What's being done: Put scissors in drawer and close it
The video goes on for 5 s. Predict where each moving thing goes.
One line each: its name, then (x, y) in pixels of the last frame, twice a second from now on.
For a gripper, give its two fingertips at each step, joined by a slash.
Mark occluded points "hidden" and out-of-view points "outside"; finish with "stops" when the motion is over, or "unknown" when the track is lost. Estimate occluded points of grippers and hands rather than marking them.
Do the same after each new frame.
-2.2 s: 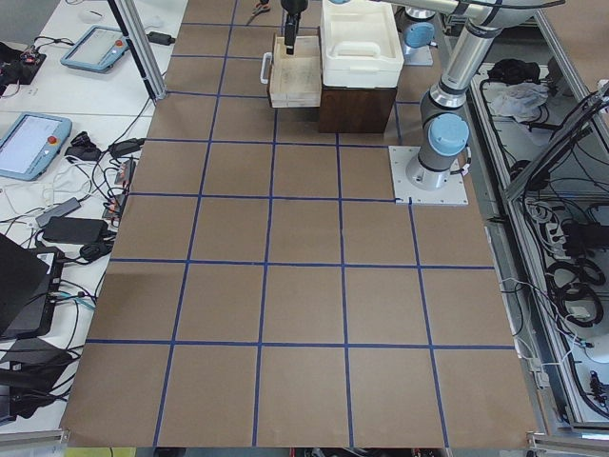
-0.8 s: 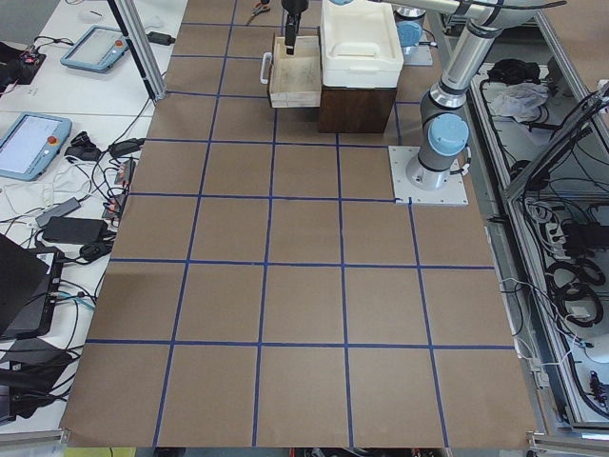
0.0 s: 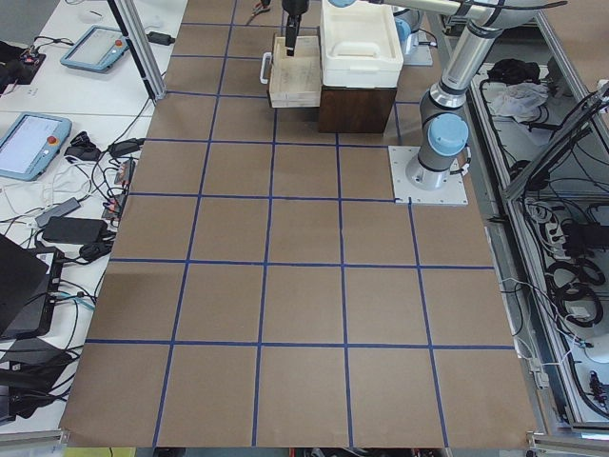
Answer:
orange-handled scissors: (259, 11) (259, 11) (259, 11) (259, 11) (259, 11) (259, 11) hidden hidden hidden (283, 21) (287, 29)
robot's right gripper: outside (267, 5)/outside (265, 9)/(249, 5) (264, 13)/(248, 10) (264, 15)/(250, 12) (261, 15)/(254, 14) (261, 10)/(254, 8) outside outside (280, 14)/(271, 14) (295, 33)/(286, 33)

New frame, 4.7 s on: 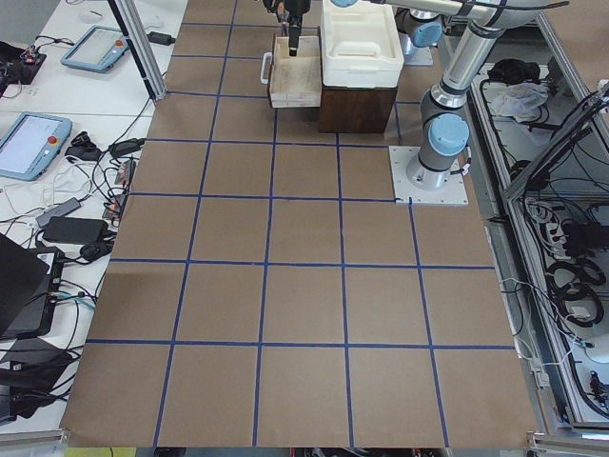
orange-handled scissors: (283, 21) (291, 35) (296, 46) (295, 52) (295, 59) (295, 65) (296, 68) stops
robot's right gripper: (289, 24)/(279, 24) (299, 40)/(290, 40) (301, 50)/(292, 49) (299, 58)/(290, 57) (300, 62)/(291, 61) (299, 67)/(290, 66) (301, 72)/(292, 72) (303, 75)/(294, 75) (305, 69)/(287, 69) (294, 35)/(270, 32) outside

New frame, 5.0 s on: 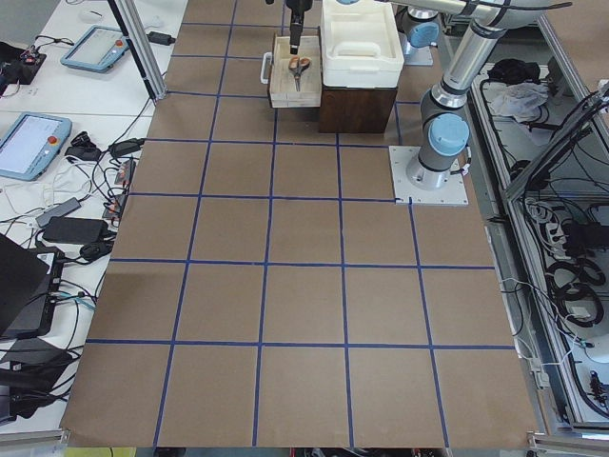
robot's left gripper: (294, 55)/(295, 36) (293, 56)/(295, 38) (287, 61)/(288, 43) (283, 66)/(282, 49) (267, 66)/(264, 49) (250, 68)/(249, 51) (245, 75)/(246, 58) (245, 78)/(247, 62) (246, 84)/(249, 69) (254, 91)/(257, 77) (258, 96)/(261, 81)

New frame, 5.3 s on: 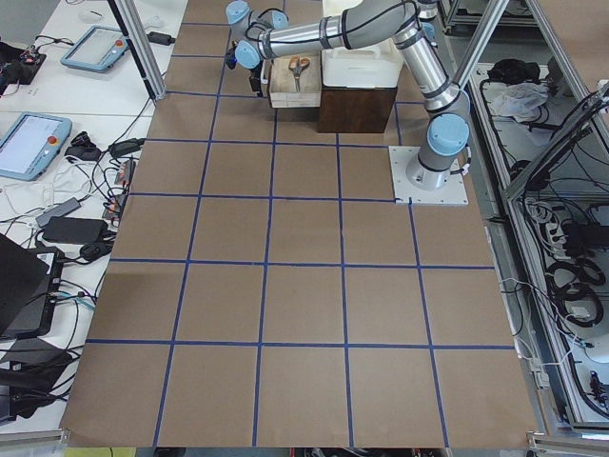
orange-handled scissors: (298, 70) (303, 70) (308, 70) (316, 70) (322, 70) hidden hidden hidden hidden hidden hidden
wooden drawer with white handle: (294, 72) (300, 72) (306, 72) (315, 71) (327, 71) (339, 71) stops
robot's left gripper: (260, 97)/(263, 82) (267, 94)/(268, 80) (273, 86)/(274, 71) (280, 80)/(281, 65) (292, 78)/(292, 64) (306, 76)/(305, 62) (312, 76)/(312, 62) (305, 73)/(305, 59) (291, 62)/(291, 46) (296, 40)/(296, 24) (302, 36)/(301, 18)

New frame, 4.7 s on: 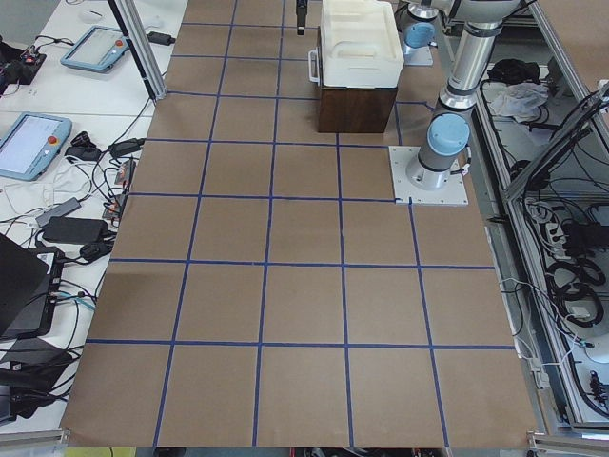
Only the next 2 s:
robot's left gripper: (301, 36)/(301, 19) (298, 39)/(298, 20) (292, 49)/(295, 30) (286, 69)/(289, 49) (285, 68)/(286, 48)

